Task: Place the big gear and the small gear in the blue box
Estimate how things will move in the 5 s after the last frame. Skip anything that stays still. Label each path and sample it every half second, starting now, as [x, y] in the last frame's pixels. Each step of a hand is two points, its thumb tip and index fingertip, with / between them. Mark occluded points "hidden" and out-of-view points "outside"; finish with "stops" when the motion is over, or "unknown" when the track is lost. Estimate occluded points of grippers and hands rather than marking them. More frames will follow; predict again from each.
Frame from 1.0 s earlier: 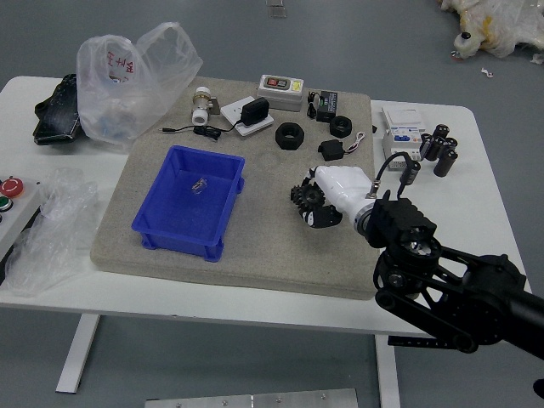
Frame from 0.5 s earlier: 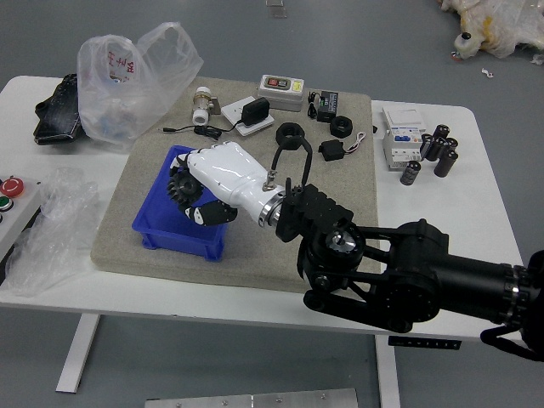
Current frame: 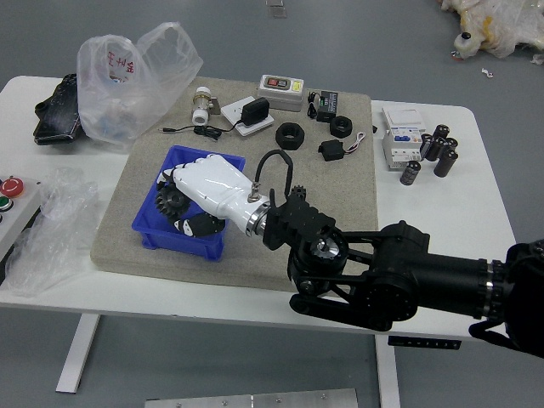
big black gear: [172, 201] [193, 196] [207, 186] [212, 181] [212, 181] [212, 181] [212, 181] hidden hidden [212, 181] [212, 181]
small black gear: [298, 194] [298, 194] hidden [298, 194] [299, 193] [289, 186] [235, 168] [182, 191] [200, 195] [219, 196] [219, 196]
white and black robot hand: [175, 224]/[159, 187] [187, 216]/[167, 169] [216, 203]/[204, 132] [277, 193]/[287, 132] [288, 213]/[290, 175] [293, 197]/[288, 178] [239, 178]/[232, 160] [190, 200]/[177, 180] [205, 201]/[190, 174] [229, 180]/[212, 121] [316, 136]/[314, 84]

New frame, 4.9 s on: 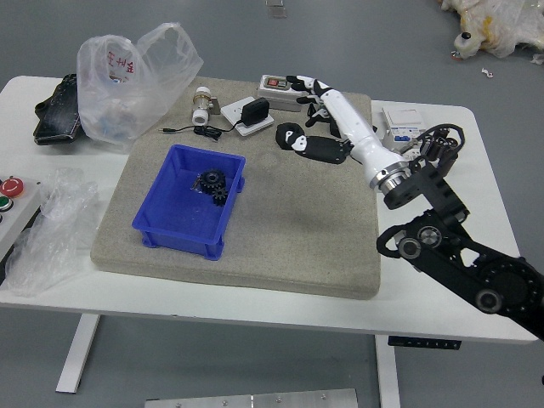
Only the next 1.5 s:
white and black robot hand: [286, 136]/[286, 78] [434, 134]/[422, 105] [521, 102]/[542, 82] [491, 109]/[509, 85]

